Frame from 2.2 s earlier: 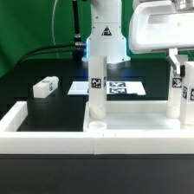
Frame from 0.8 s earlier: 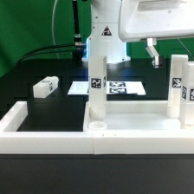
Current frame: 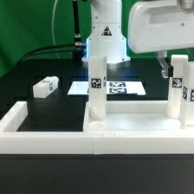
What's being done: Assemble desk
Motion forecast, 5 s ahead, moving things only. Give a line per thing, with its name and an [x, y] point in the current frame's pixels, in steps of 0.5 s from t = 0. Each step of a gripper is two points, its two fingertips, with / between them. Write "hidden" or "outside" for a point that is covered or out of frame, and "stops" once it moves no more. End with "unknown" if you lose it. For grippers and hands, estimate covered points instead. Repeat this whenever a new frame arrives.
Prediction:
white desk top: [140, 121] [140, 121] [142, 120] [143, 120] stops
gripper: [171, 75]/outside [180, 76]/outside [185, 75]/outside [189, 74]/outside [185, 73]/outside [177, 75]/outside [177, 76]/outside [183, 81]/outside [192, 80]/outside [192, 79]/outside [190, 79]/outside

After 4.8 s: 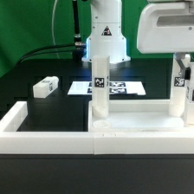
gripper: [190, 79]/outside [189, 78]/outside [190, 77]/outside [190, 78]/outside [182, 77]/outside [177, 79]/outside [176, 82]/outside [184, 82]/outside [186, 81]/outside [188, 80]/outside [191, 80]/outside

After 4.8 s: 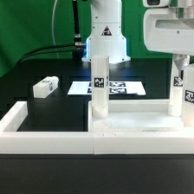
gripper: [189, 80]/outside [192, 80]/outside [190, 78]/outside [186, 78]/outside [176, 81]/outside [179, 83]/outside [191, 83]/outside [192, 82]/outside [192, 81]/outside [192, 81]/outside outside

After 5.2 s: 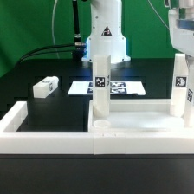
white desk leg: [192, 97] [189, 97] [186, 97] stops
white desk top: [144, 119] [141, 118] [138, 118] stops
gripper: outside outside/[192, 85] [192, 77]/outside [178, 72]/outside [168, 66]/outside [154, 57]/outside [133, 53]/[176, 50] [99, 53]/[139, 49] [49, 67]/[82, 64] [48, 67]/[81, 65] [21, 74]/[48, 74]

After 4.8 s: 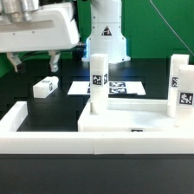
gripper: [23, 72]/[49, 71] [20, 75]/[45, 75] [18, 81]/[38, 83] [19, 82]/[44, 83] [25, 84]/[49, 84] [21, 79]/[45, 79] [25, 79]/[48, 81] [25, 81]/[48, 85] [22, 87]/[45, 89] [26, 87]/[46, 88] [30, 87]/[41, 88]

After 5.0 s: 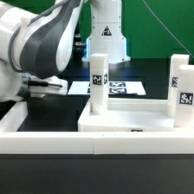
white desk leg: [44, 87] [42, 73] [41, 68] [37, 70] [36, 69] [40, 64] [40, 68] [57, 71] [71, 73] [89, 76] [91, 80]
gripper: [30, 87]/[41, 88] [27, 74]/[38, 74] [26, 65]/[38, 65] [22, 65]/[35, 64] [22, 59]/[35, 58] [23, 50]/[38, 49] [26, 41]/[43, 42] [43, 43]/[60, 44] [60, 43]/[78, 43] [77, 47]/[95, 48] [82, 51]/[100, 52]

